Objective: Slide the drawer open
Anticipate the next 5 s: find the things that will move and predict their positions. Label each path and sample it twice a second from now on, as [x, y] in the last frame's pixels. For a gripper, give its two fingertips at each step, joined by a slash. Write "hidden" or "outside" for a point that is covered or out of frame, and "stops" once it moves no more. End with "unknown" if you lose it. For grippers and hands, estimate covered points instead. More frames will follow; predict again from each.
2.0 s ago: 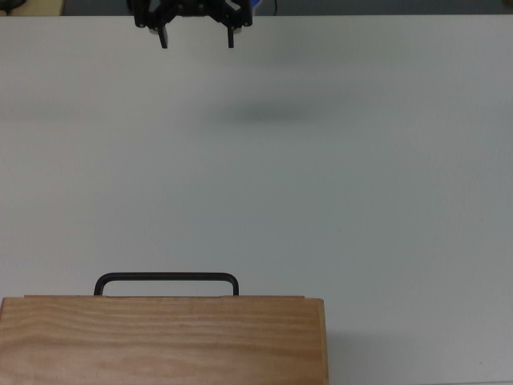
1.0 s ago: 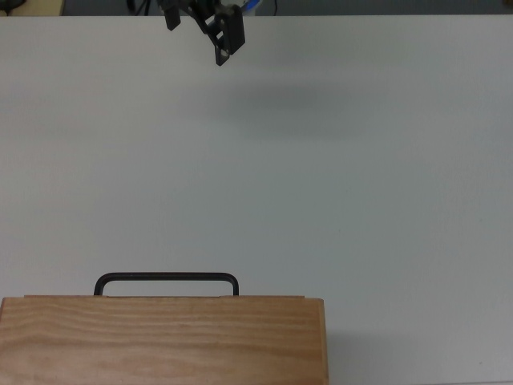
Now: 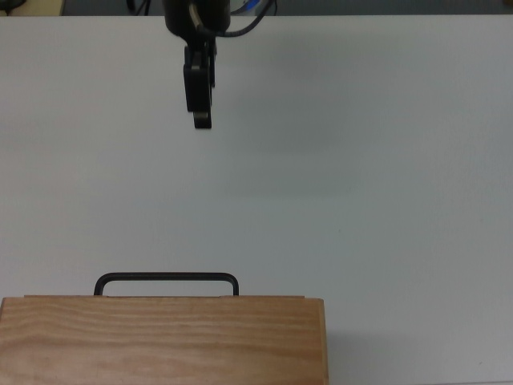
wooden drawer with black handle: [163, 380] [163, 380] [163, 380] [163, 380] [163, 380] [165, 364] [169, 323] [172, 296] [174, 273] [177, 243] [179, 217]
gripper: [209, 94]/[203, 131] [209, 184]/[201, 212] [188, 244]/[172, 267] [181, 277]/[167, 293] [175, 288]/[171, 292] [177, 275]/[174, 279] [182, 226]/[179, 232] [188, 204]/[185, 211] [187, 184]/[184, 191] [190, 146]/[188, 153] [190, 114]/[189, 122]

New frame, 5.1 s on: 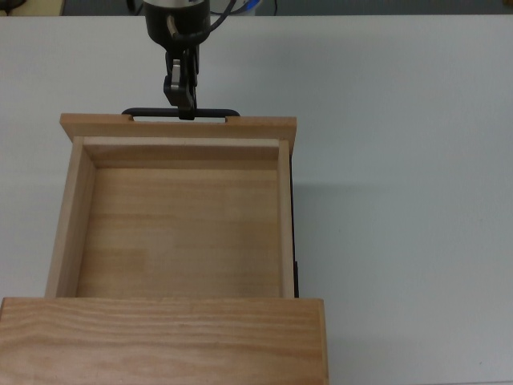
gripper: [190, 110]/[188, 118] [189, 98]/[187, 103] [184, 65]/[181, 89] [173, 31]/[195, 74] [169, 30]/[215, 62] [163, 39]/[221, 53] [162, 43]/[221, 50] [160, 46]/[219, 53] [160, 65]/[217, 71] [161, 64]/[218, 70] [161, 60]/[219, 65]

